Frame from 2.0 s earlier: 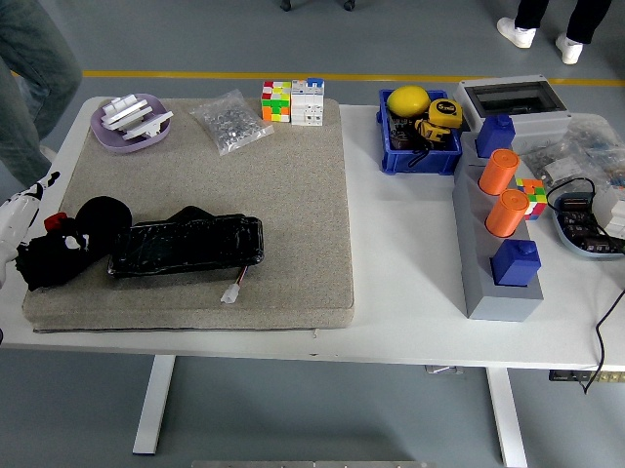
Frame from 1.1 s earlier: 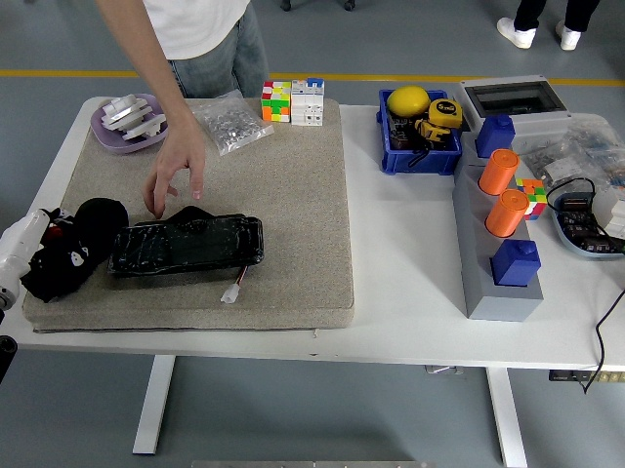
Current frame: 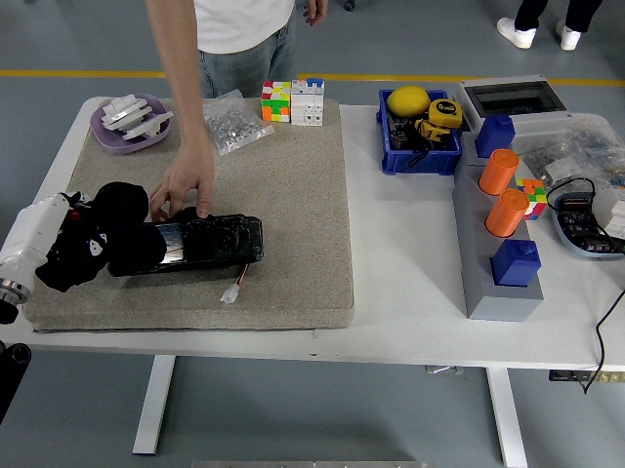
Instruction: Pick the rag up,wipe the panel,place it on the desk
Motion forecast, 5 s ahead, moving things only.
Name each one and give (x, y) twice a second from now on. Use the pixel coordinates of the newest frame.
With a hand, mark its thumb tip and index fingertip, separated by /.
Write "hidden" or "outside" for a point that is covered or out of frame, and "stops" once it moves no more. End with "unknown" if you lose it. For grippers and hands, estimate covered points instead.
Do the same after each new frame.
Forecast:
black rolled rag: (96, 236) (134, 238) (187, 240) (226, 252) (229, 253) (178, 244) (128, 242) (97, 241) (124, 237) (184, 242) (226, 250)
white and black robot hand: (112, 233)/(88, 199) (147, 236)/(129, 202) (199, 240)/(191, 204) (239, 255)/(235, 218) (243, 257)/(240, 219) (196, 245)/(185, 208) (146, 241)/(127, 206) (115, 239)/(92, 204) (139, 235)/(119, 201) (200, 243)/(189, 206) (242, 253)/(234, 215)
human hand on the right: (311, 19)/(312, 25) (298, 14)/(297, 20) (297, 21)/(294, 28) (299, 20)/(296, 27) (297, 20)/(293, 27) (294, 16)/(291, 24) (295, 15)/(293, 22) (296, 18)/(294, 24) (296, 19)/(294, 25) (294, 18)/(292, 24) (295, 22)/(293, 29)

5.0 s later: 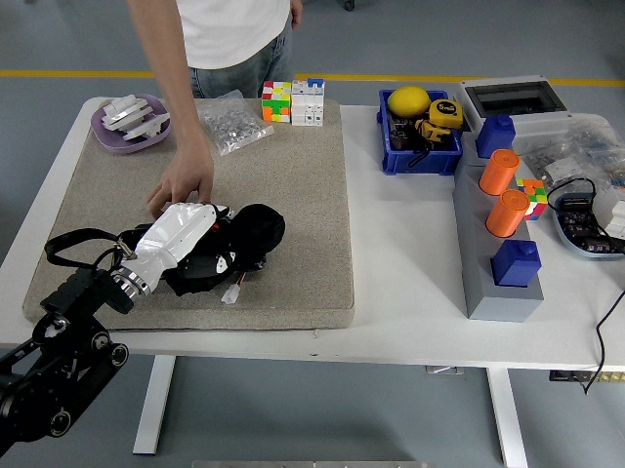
black rolled rag: (226, 250) (235, 255) (191, 246) (141, 241) (106, 240) (125, 237) (175, 239) (218, 250) (234, 257) (203, 250) (146, 239)
white and black robot hand: (242, 253)/(234, 215) (252, 259)/(246, 221) (210, 249)/(196, 212) (158, 241)/(138, 207) (122, 237)/(99, 204) (138, 235)/(115, 202) (190, 239)/(178, 203) (235, 253)/(225, 215) (250, 260)/(243, 223) (220, 251)/(207, 216) (161, 236)/(143, 204)
human hand on the right: (295, 22)/(293, 29) (296, 28)/(294, 36) (293, 28)/(291, 36) (295, 32)/(293, 40) (296, 33)/(295, 41) (297, 33)/(297, 41) (299, 34)/(298, 42) (299, 33)/(298, 41) (297, 33)/(296, 41) (295, 33)/(294, 41) (294, 30)/(292, 38)

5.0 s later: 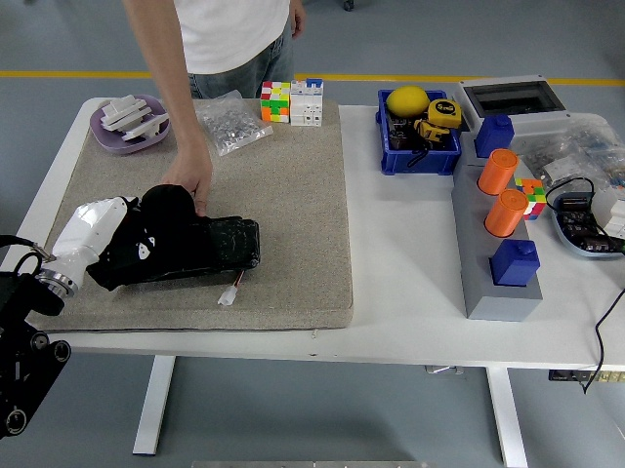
black rolled rag: (146, 239) (101, 236) (59, 238) (72, 243) stops
white and black robot hand: (161, 236)/(143, 204) (118, 233)/(94, 202) (79, 234)/(55, 205) (86, 244)/(69, 204) (77, 234)/(39, 179) (57, 201)/(9, 152) (52, 205)/(6, 161) (58, 201)/(13, 157) (78, 196)/(36, 153) (91, 185)/(49, 145) (96, 183)/(58, 145)
human hand on the left: (200, 214)/(170, 216) (199, 214)/(170, 215) (203, 184)/(181, 210) (93, 20)/(88, 27) (19, 62)/(10, 69) outside outside outside outside outside outside
human hand on the right: (294, 30)/(292, 38) (288, 28)/(287, 36) (290, 30)/(290, 38) (290, 53)/(299, 61) outside outside outside outside outside outside outside

